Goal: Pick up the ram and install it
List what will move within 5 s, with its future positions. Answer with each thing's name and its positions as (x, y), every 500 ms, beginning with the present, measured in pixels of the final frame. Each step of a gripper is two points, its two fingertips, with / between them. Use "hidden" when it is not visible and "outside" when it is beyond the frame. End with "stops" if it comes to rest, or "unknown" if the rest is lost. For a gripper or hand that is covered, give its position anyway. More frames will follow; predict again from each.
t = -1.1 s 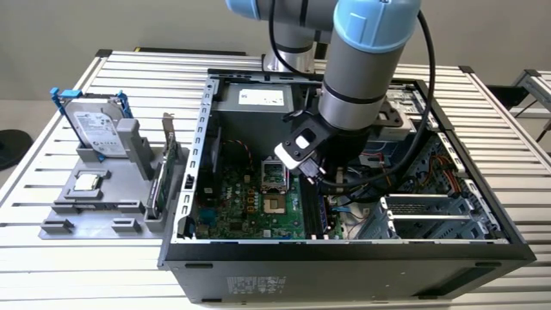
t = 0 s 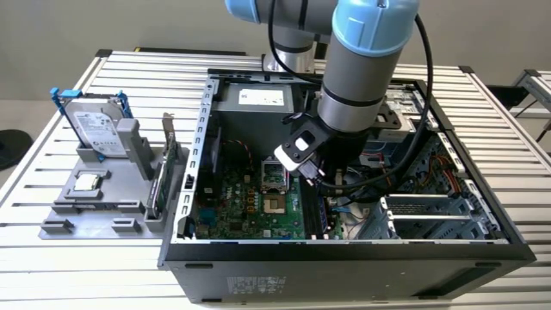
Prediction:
gripper: (322, 194)/(322, 194) (322, 195)/(322, 195) (322, 195)/(322, 195) (322, 195)/(322, 195) (323, 194)/(323, 194) (325, 188)/(325, 188) (327, 181)/(327, 181) (330, 175)/(330, 175) (331, 170)/(331, 170) stops

